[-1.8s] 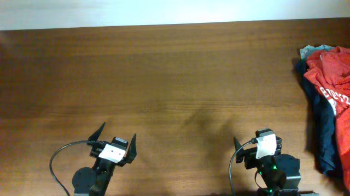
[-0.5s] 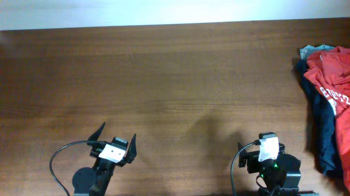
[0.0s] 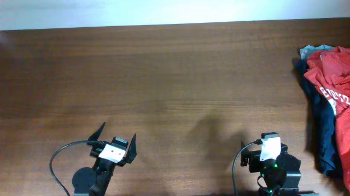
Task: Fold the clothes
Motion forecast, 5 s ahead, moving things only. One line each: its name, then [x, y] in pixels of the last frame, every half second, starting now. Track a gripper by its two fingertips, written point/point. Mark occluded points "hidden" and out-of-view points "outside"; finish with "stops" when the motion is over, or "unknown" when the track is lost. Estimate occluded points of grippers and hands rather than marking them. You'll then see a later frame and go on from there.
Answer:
red-orange T-shirt with white lettering: [335, 84] [335, 84] [335, 84] [335, 84] [335, 84] [335, 84] [335, 84] [335, 84] [329, 79] [314, 70] [242, 72]
robot's left gripper: [106, 124]/[134, 135] [107, 124]/[135, 135] [131, 128]/[153, 150] [134, 121]/[156, 147] [128, 68]/[151, 77] [124, 67]/[148, 73] [123, 69]/[147, 74] [119, 69]/[144, 74] [118, 66]/[144, 72] [114, 56]/[140, 60] [94, 52]/[122, 54]
robot's right gripper: [242, 143]/[269, 140] [233, 135]/[259, 126] [214, 155]/[230, 132] [225, 136]/[245, 121] [250, 81]/[279, 83] [281, 69]/[307, 83] outside outside outside outside outside

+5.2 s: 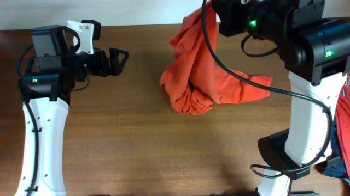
red-orange T-shirt with white lettering: [208, 73] [208, 70] [208, 66] [205, 64] [207, 68] [208, 71] [210, 73] [211, 74] [211, 74] [209, 74] [188, 72]
robot's left gripper: [102, 52]/[128, 54] [154, 52]/[176, 68] [102, 45]/[131, 50] [127, 59]/[153, 68] [156, 72]/[178, 81] [158, 62]/[179, 74] [168, 61]/[186, 75] [171, 62]/[186, 83] [183, 61]/[195, 83] [185, 64]/[186, 66] [148, 21]/[148, 21]
robot's right gripper: [213, 5]/[213, 5] [215, 20]/[216, 20] outside outside outside outside outside outside outside outside [228, 20]/[249, 16]

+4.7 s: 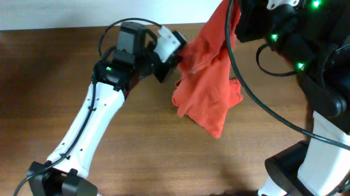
red-orange T-shirt with white lettering: [208, 73] [175, 70] [149, 63] [131, 53] [121, 52] stops
robot's left gripper: [181, 58]/[181, 58] [139, 11]/[139, 11] outside outside outside outside outside outside outside stops
robot's right gripper: outside [230, 35]/[255, 29] [203, 62]/[226, 56] [177, 87]/[195, 80] [154, 94]/[171, 88] [145, 104]/[162, 100] [140, 108]/[157, 102] [140, 107]/[157, 102] [139, 106]/[156, 101] stops

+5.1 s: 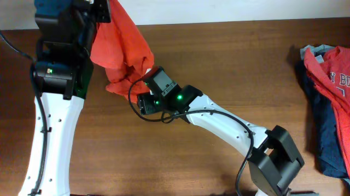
red-orange T-shirt with white lettering: [122, 53] [122, 54] [121, 56] [125, 55] [130, 57] [136, 62] [152, 67] [166, 72] [167, 72] [168, 73] [170, 73]
robot's left gripper: outside outside outside outside outside outside [91, 17]/[91, 17] [62, 34]/[62, 34] [57, 31]/[57, 31] [38, 44]/[38, 44] outside
robot's right gripper: [138, 103]/[155, 99] [132, 95]/[149, 91] [141, 83]/[158, 81] [134, 89]/[150, 88] [144, 91]/[144, 91] [188, 83]/[188, 83] [237, 73]/[237, 73] [259, 66]/[259, 66] [278, 64]/[278, 64] [290, 62]/[291, 62] [269, 18]/[269, 18]

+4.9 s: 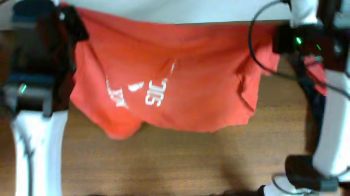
red-orange T-shirt with white lettering: [170, 73] [172, 71] [174, 68] [176, 68] [177, 73] [178, 76] stops
robot's left gripper: [62, 8]/[62, 8] outside [93, 51]/[93, 51] [102, 82]/[102, 82] [109, 104]/[109, 104] [109, 80]/[114, 80] [111, 79]/[121, 77] [99, 76]/[114, 74] [101, 99]/[113, 95] [123, 117]/[131, 113] [124, 117]/[131, 112]
robot's right gripper: [273, 29]/[273, 29] outside [252, 52]/[252, 52] [245, 82]/[245, 82] [241, 101]/[241, 101] [237, 85]/[237, 85] [236, 66]/[254, 66] [260, 46]/[283, 47] [259, 100]/[281, 103] [231, 101]/[248, 103] [228, 100]/[243, 102]

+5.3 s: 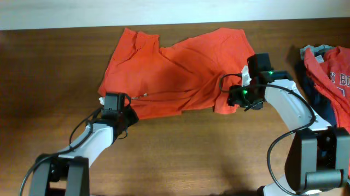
red-orange T-shirt with white lettering: [179, 75] [179, 75] [179, 74] [179, 74] [178, 77] [175, 85] [175, 79] [176, 76] stops
robot's left gripper: [126, 118]/[132, 113] [130, 110]/[130, 110] [126, 93]/[126, 93] [125, 92]/[125, 92] [118, 96]/[118, 96] [105, 109]/[105, 109] [104, 84]/[104, 84] [103, 64]/[103, 64] [95, 74]/[113, 66] [104, 95]/[113, 92] [110, 100]/[110, 100]
robot's right gripper: [228, 102]/[243, 105] [222, 108]/[237, 109] [219, 107]/[233, 107] [221, 111]/[221, 111] [240, 111]/[241, 111] [257, 117]/[257, 117] [261, 94]/[261, 94] [256, 87]/[257, 87] [244, 85]/[268, 90] [232, 103]/[249, 105] [239, 110]/[243, 110]

